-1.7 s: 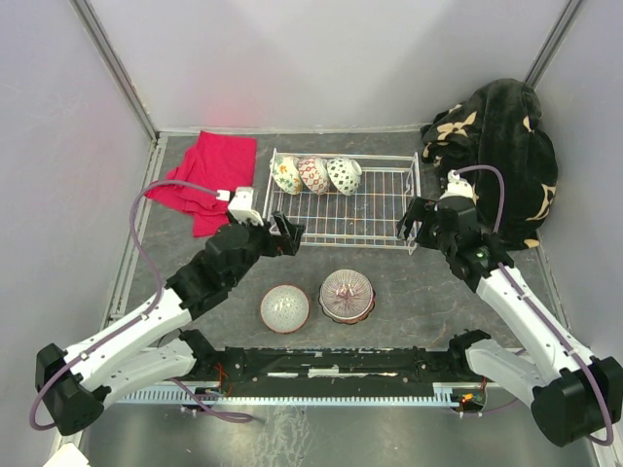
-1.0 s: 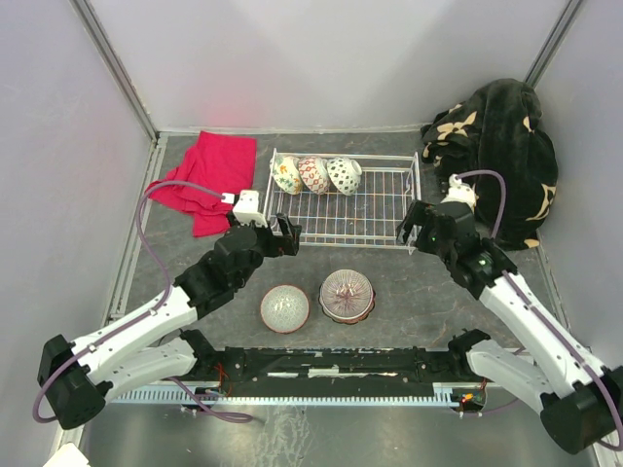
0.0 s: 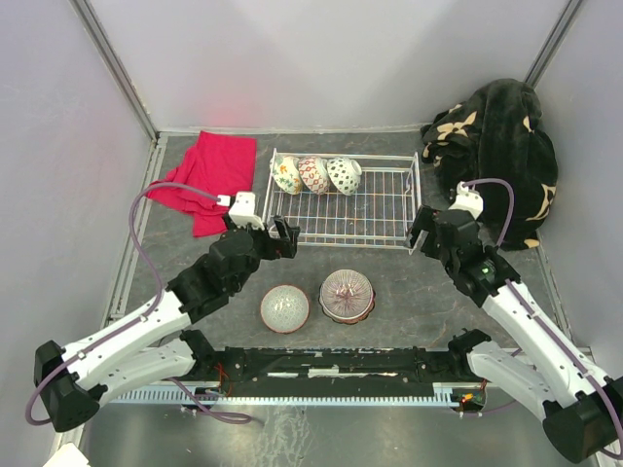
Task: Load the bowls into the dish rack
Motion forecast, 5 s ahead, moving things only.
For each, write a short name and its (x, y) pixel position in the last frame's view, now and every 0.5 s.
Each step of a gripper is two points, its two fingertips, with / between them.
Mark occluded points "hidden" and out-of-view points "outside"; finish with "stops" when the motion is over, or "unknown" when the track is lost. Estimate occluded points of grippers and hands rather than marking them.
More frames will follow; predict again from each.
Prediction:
robot's left gripper: (264, 224)/(297, 227) (259, 242)/(289, 247) (258, 268)/(288, 272) (265, 280)/(295, 287) (274, 292)/(303, 302) (284, 311)/(307, 323) (295, 316)/(306, 322) (301, 317)/(308, 321) (307, 316)/(307, 316) (306, 312)/(306, 312) (303, 308)/(303, 308)

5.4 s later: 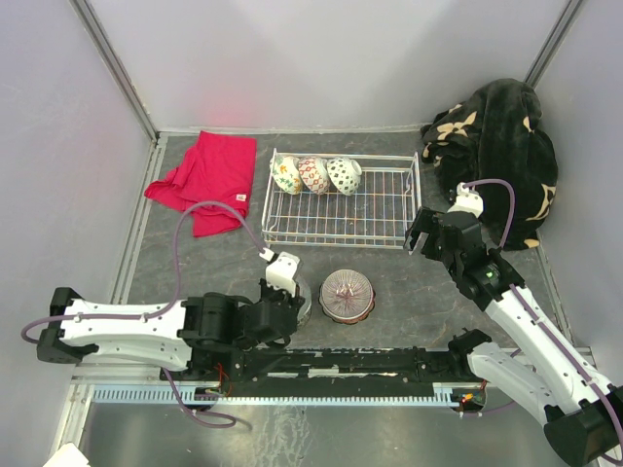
grey speckled bowl with red rim: (293, 303) (332, 261) (362, 203) (377, 179) (383, 171) stops
robot's left gripper: (303, 297)/(303, 297) (340, 262)/(340, 262) (373, 200)/(373, 200) (390, 177)/(390, 177) (394, 161)/(394, 161) (388, 167)/(388, 167) (386, 170)/(386, 170) (389, 168)/(389, 168) (391, 168)/(391, 168) (384, 167)/(384, 167) (377, 168)/(377, 168)
robot's right gripper: (408, 232)/(440, 240) (409, 232)/(441, 240) (415, 232)/(449, 240) stops

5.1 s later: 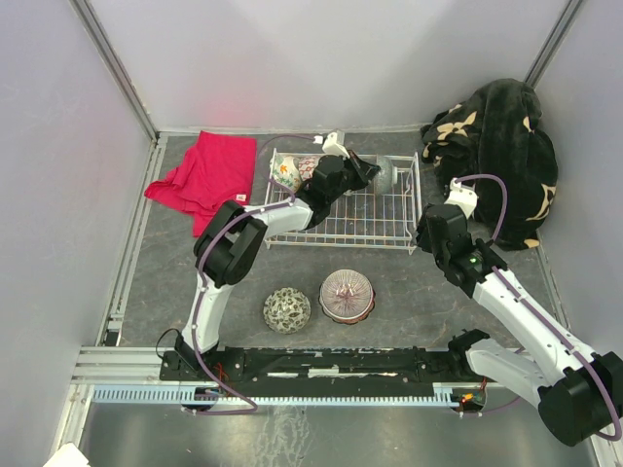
robot's left gripper: (377, 168)/(377, 168) (369, 173)/(369, 173) (358, 183)/(358, 183) (354, 174)/(363, 172) (341, 178)/(357, 178) (316, 201)/(347, 205) (294, 238)/(327, 248) (285, 273)/(317, 284) (280, 292)/(311, 302) (287, 305)/(317, 320) (293, 314)/(315, 326)

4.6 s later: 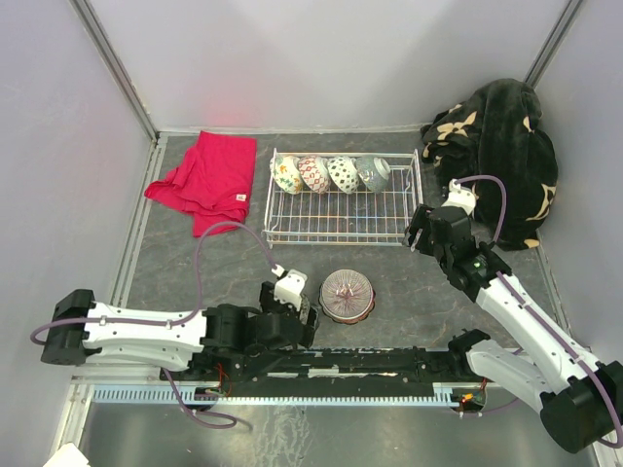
pink bowl with black floral interior: (286, 310) (286, 310) (286, 310) (288, 309) (291, 307) (298, 298) (313, 280) (330, 259) (354, 232) (374, 207) (389, 187)
robot's left gripper: (287, 306)/(317, 321) (295, 316)/(313, 326) (306, 321)/(310, 323) (306, 316)/(306, 316) (305, 310)/(305, 310) (308, 301)/(308, 301) (320, 288)/(320, 288) (343, 271)/(343, 271) (364, 241)/(364, 241) (386, 199)/(386, 199) (397, 168)/(397, 168)
robot's right gripper: (407, 230)/(434, 236) (408, 229)/(434, 236) (408, 229)/(434, 235) (408, 229)/(435, 235) (409, 228)/(435, 235) (409, 228)/(435, 235) (409, 229)/(435, 235) (409, 228)/(436, 235) (414, 226)/(444, 234) (426, 225)/(456, 236) (430, 228)/(462, 240)

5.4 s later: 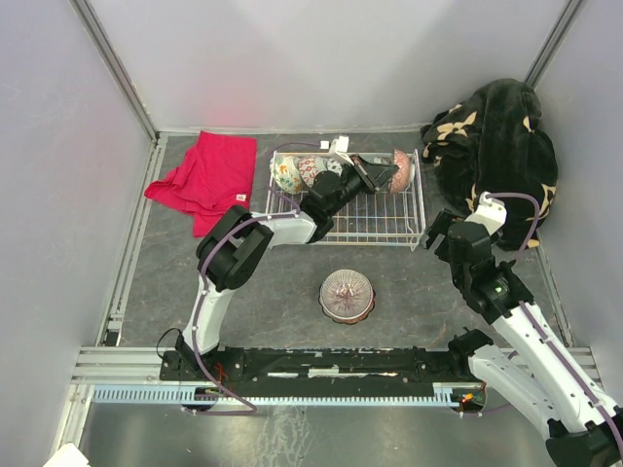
robot's right gripper: (430, 229)/(461, 241) (429, 229)/(460, 241) (428, 229)/(460, 241) (428, 229)/(459, 241) (428, 229)/(459, 241) (427, 231)/(458, 242) (427, 231)/(454, 240) (425, 226)/(450, 234) (421, 191)/(449, 204) (413, 183)/(435, 197) (411, 178)/(433, 193)

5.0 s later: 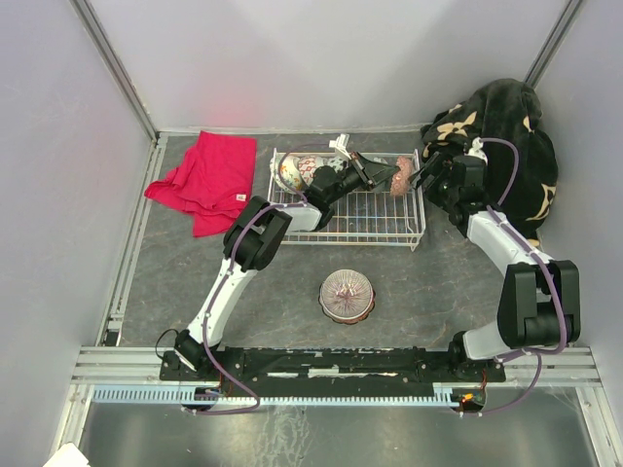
robot's left gripper: (398, 168)/(398, 168) (396, 169)/(396, 169) (396, 170)/(396, 170) (395, 171)/(395, 171) (393, 169)/(393, 169) (394, 168)/(394, 168) (395, 168)/(395, 168) (396, 169)/(396, 169) (397, 171)/(397, 171) (395, 175)/(395, 175) (387, 184)/(388, 183)
robot's right gripper: (411, 178)/(433, 193) (402, 169)/(421, 183) (397, 163)/(413, 176) (399, 158)/(412, 173) (397, 153)/(410, 168) (398, 151)/(409, 166) (402, 149)/(410, 164) (403, 147)/(410, 163) stops

